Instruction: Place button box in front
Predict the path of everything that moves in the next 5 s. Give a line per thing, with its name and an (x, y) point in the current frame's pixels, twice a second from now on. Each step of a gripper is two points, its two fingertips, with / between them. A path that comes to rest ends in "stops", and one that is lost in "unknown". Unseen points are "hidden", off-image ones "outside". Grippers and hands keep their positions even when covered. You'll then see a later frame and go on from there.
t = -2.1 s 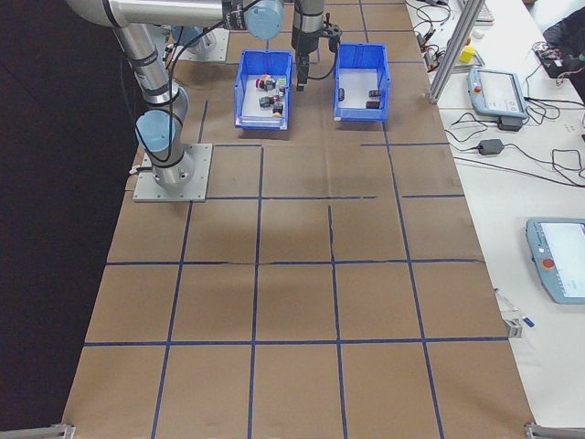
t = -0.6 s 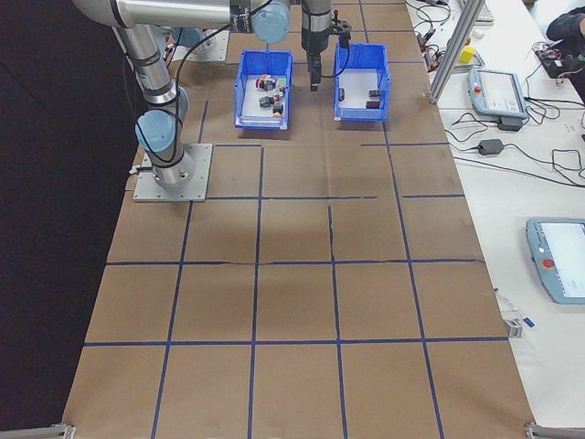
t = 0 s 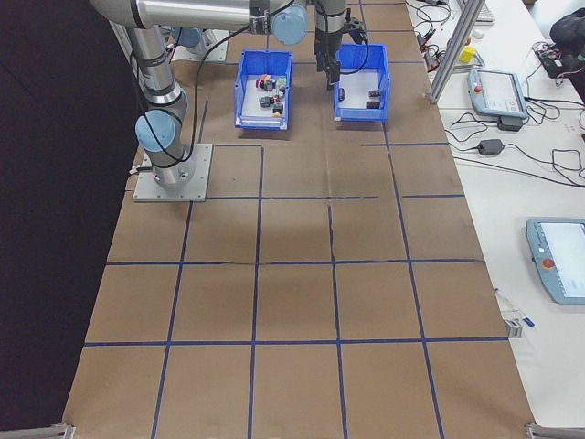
blue bin with push buttons: (264, 91) (264, 91) (264, 91) (264, 91) (264, 91) (264, 91) (264, 91) (264, 91) (267, 89) (271, 87) (276, 85)
blue bin with dark cylinders: (361, 83) (361, 83) (361, 83) (361, 83) (361, 83) (361, 83) (367, 84) (374, 84) (371, 96) (362, 115) (353, 134)
robot's left gripper: outside outside/(305, 9) (273, 21)/(293, 25) (254, 37)/(276, 36) (238, 56)/(261, 55) (233, 64)/(255, 64) (228, 69)/(250, 69) (229, 73)/(250, 74) (235, 81)/(245, 81) (241, 82)/(241, 82) (252, 72)/(252, 72)
robot's right gripper: (321, 73)/(330, 90) (330, 64)/(349, 76) (328, 59)/(351, 64) (329, 59)/(352, 60) (330, 66)/(352, 66) (336, 74)/(342, 74) (342, 69)/(344, 69) (348, 63)/(350, 63) (356, 79)/(358, 79) (343, 105)/(345, 105) (323, 121)/(326, 121)

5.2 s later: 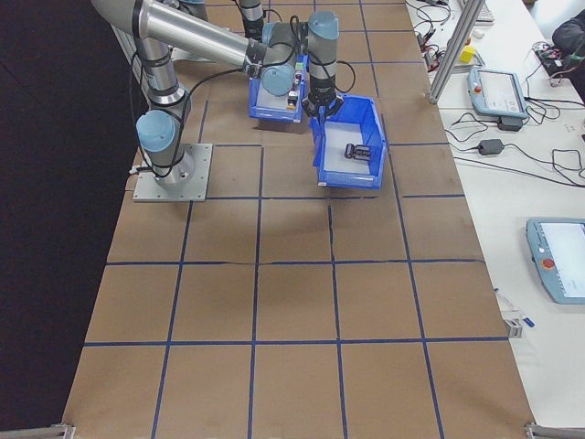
blue bin with push buttons: (278, 84) (310, 75) (342, 66) (355, 69) (360, 76) (364, 83) (365, 87) (363, 90) stops
blue bin with dark cylinders: (349, 143) (348, 143) (348, 144) (348, 146) (349, 149) (348, 151) (343, 151) (328, 150) (313, 150) (300, 137) (288, 121)
robot's left gripper: (260, 66)/(260, 66) (285, 53)/(285, 53) (316, 57)/(316, 57) (337, 68)/(337, 68) (337, 75)/(337, 75) (338, 77)/(338, 77) (334, 81)/(343, 80) (326, 80)/(348, 76) (315, 64)/(337, 63) (322, 29)/(339, 36) outside/(325, 8)
robot's right gripper: (320, 125)/(322, 125) (318, 127)/(320, 127) (318, 127)/(320, 127) (318, 127)/(321, 127) (320, 130)/(322, 130) (320, 134)/(322, 134) (316, 133)/(319, 133) (304, 134)/(306, 134) (284, 133)/(287, 133) (271, 127)/(273, 127) (261, 107)/(264, 107)

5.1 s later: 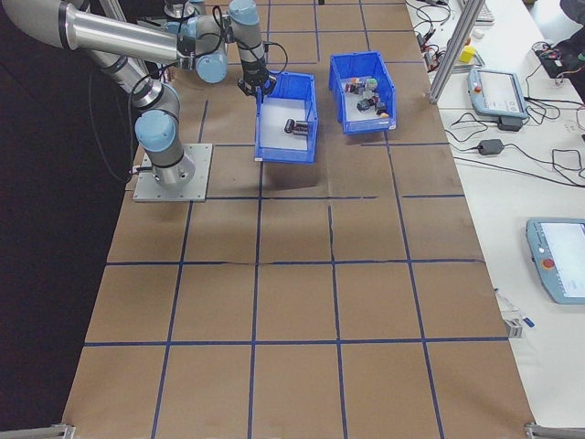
blue bin with dark cylinders: (286, 118) (281, 112) (276, 106) (271, 99) stops
robot's left gripper: outside/(322, 3) outside outside outside outside stops
robot's right gripper: (260, 103)/(262, 103) (255, 88)/(257, 87) (249, 85)/(253, 84) (239, 82)/(261, 80) (241, 74)/(264, 72) (251, 65)/(275, 67) (276, 71)/(296, 79) (296, 62)/(306, 78) (302, 64)/(300, 82) (301, 66)/(298, 84) (299, 67)/(296, 84)

